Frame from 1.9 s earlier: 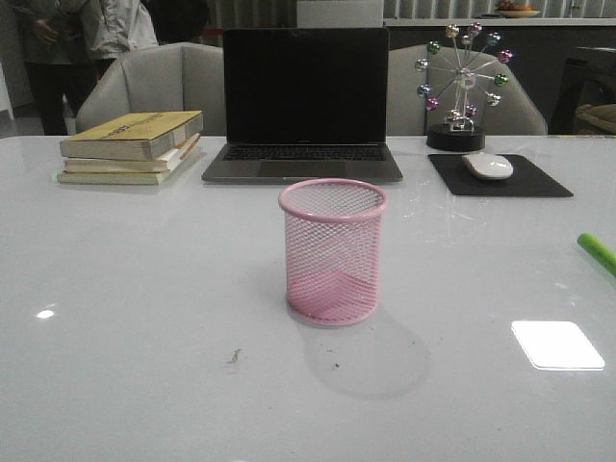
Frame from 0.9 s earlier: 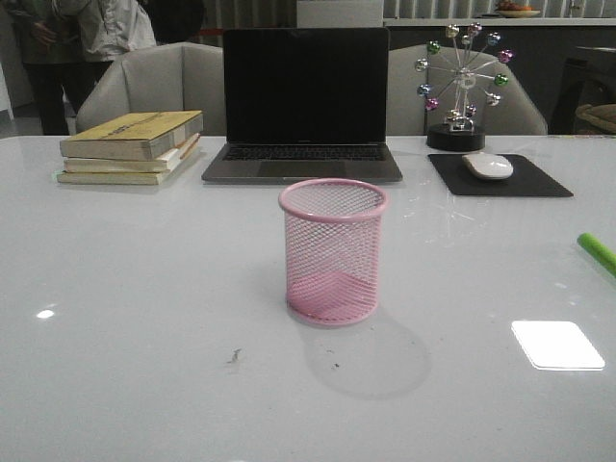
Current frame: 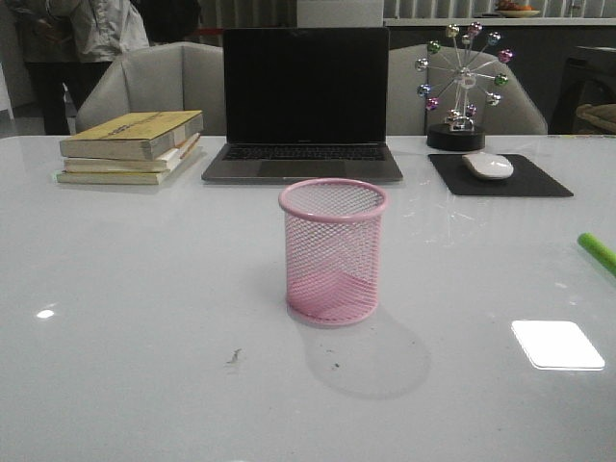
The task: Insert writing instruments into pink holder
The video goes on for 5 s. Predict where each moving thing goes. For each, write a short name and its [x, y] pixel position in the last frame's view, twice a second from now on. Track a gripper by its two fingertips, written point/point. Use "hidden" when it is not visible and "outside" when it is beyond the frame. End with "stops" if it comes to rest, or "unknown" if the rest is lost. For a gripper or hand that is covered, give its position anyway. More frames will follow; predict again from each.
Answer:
green marker pen: [610, 263] [610, 263] [610, 263] [611, 264] [611, 265] [611, 267] [563, 212] [435, 119] [354, 154] [331, 198] [322, 227]
robot's right gripper: outside outside outside [603, 223]/outside [571, 254]/outside [581, 263]/[612, 262] [556, 161]/[585, 161] [421, 41]/[451, 42] [324, 92]/[352, 90] [313, 119]/[354, 116] [492, 71]/[539, 60]

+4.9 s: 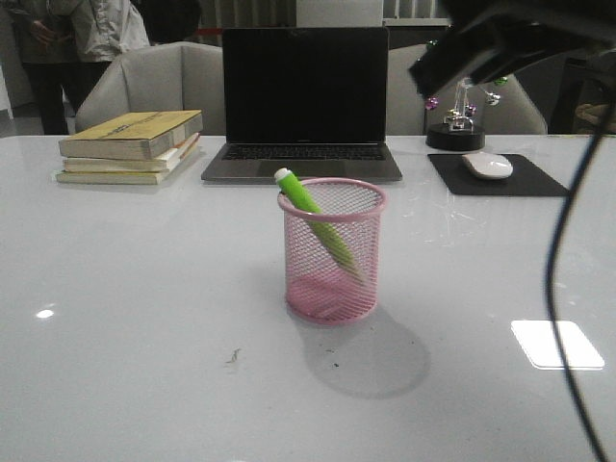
pink marker pen: hidden hidden hidden hidden hidden hidden hidden [6, 98] [85, 107] [217, 123] [346, 143]
robot's left gripper: outside outside outside outside outside outside outside outside outside [344, 26]/[369, 24] [361, 91]/[388, 93]
robot's right gripper: [438, 80]/[484, 70] outside outside outside stops

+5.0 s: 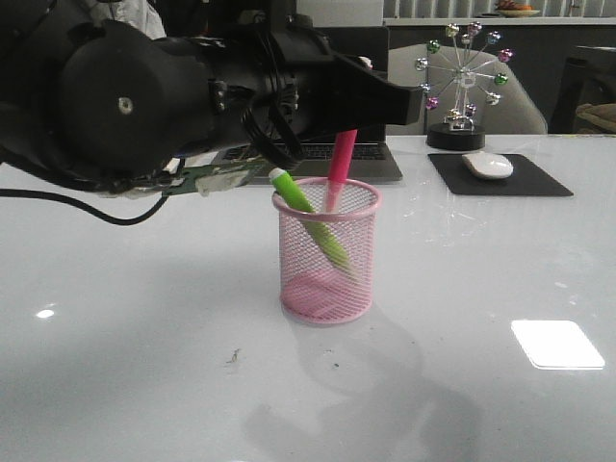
pink marker pen: [346, 138] [339, 227] stops
robot's left gripper: [361, 91]/[387, 92] [367, 75]/[414, 79] outside outside outside outside outside outside outside outside outside

